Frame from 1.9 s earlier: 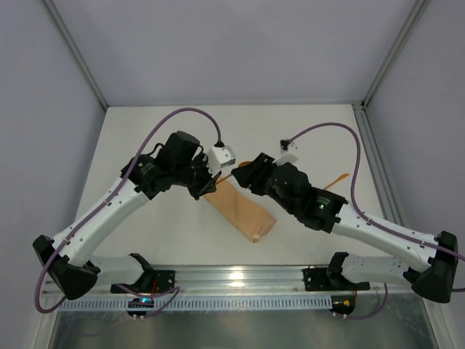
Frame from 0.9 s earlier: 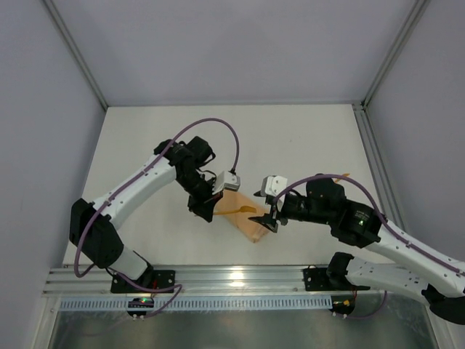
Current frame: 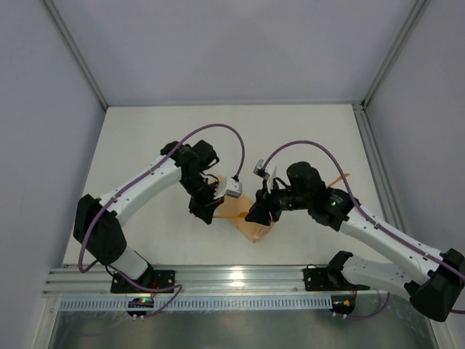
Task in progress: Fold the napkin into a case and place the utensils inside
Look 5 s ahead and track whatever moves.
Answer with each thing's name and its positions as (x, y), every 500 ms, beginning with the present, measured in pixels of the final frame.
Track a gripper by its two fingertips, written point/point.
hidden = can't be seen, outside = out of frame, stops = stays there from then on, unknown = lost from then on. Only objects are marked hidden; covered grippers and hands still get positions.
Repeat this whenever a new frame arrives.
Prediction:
orange plastic fork: (232, 216) (232, 217) (236, 219) (250, 213) (262, 216) (257, 213) (254, 212) (247, 206) (244, 204) stops
robot's left gripper: (211, 223)/(211, 223) (211, 223)/(211, 223) (213, 218)/(212, 227) (196, 186)/(206, 200) (200, 179)/(212, 188) (204, 184)/(210, 188) (206, 188)/(210, 191) (207, 189)/(210, 191) (207, 189)/(210, 191) (203, 181)/(211, 186) (199, 173)/(208, 180)
robot's right gripper: (246, 218)/(249, 211) (249, 218)/(250, 216) (252, 220)/(252, 220) (273, 225)/(273, 225) (278, 229)/(278, 229) (273, 226)/(273, 226) (269, 222)/(269, 222) (260, 218)/(260, 218) (253, 215)/(258, 218) (281, 177)/(303, 188) (325, 188)/(336, 195)

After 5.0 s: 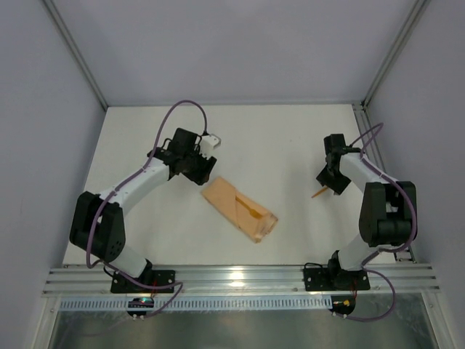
orange plastic knife: (331, 185) (330, 185) (327, 184) (283, 166) (232, 168) (227, 161) (226, 173) (225, 192) (228, 209) (228, 213) (230, 214)
robot's left gripper: (199, 173)/(208, 180) (199, 174)/(208, 181) (200, 176)/(207, 182) (199, 179)/(209, 197) (210, 183)/(219, 207) (212, 182)/(219, 195) (216, 185)/(216, 185) (204, 208)/(204, 208) (203, 217)/(203, 217) (202, 221)/(202, 221) (202, 220)/(201, 223)
robot's right gripper: (325, 186)/(335, 194) (328, 185)/(335, 191) (329, 186)/(329, 186) (292, 162)/(292, 162) (229, 168)/(229, 168) (223, 164)/(224, 164) (223, 165)/(223, 165) (253, 178)/(273, 170) (247, 215)/(256, 201) (241, 223)/(246, 211) (238, 217)/(238, 217)

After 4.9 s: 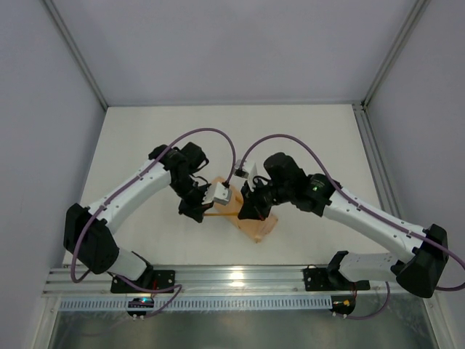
orange plastic knife: (228, 214) (245, 212) (254, 216) (254, 222) (250, 223) (245, 219) (240, 214) stops
robot's left gripper: (202, 222)/(202, 222) (199, 209)/(198, 229) (198, 184)/(207, 194) (204, 185)/(212, 192) (208, 193)/(211, 196) (208, 194)/(212, 196) (208, 193)/(211, 196) (208, 193)/(211, 196) (204, 190)/(208, 194) (193, 172)/(206, 183) (116, 169)/(142, 174)
robot's right gripper: (239, 216)/(239, 216) (252, 222)/(252, 222) (267, 230)/(267, 230) (264, 234)/(264, 234) (260, 236)/(260, 236) (252, 230)/(252, 230) (246, 228)/(246, 228) (244, 227)/(248, 228) (248, 219)/(261, 220) (266, 189)/(288, 190) (335, 168)/(357, 182)

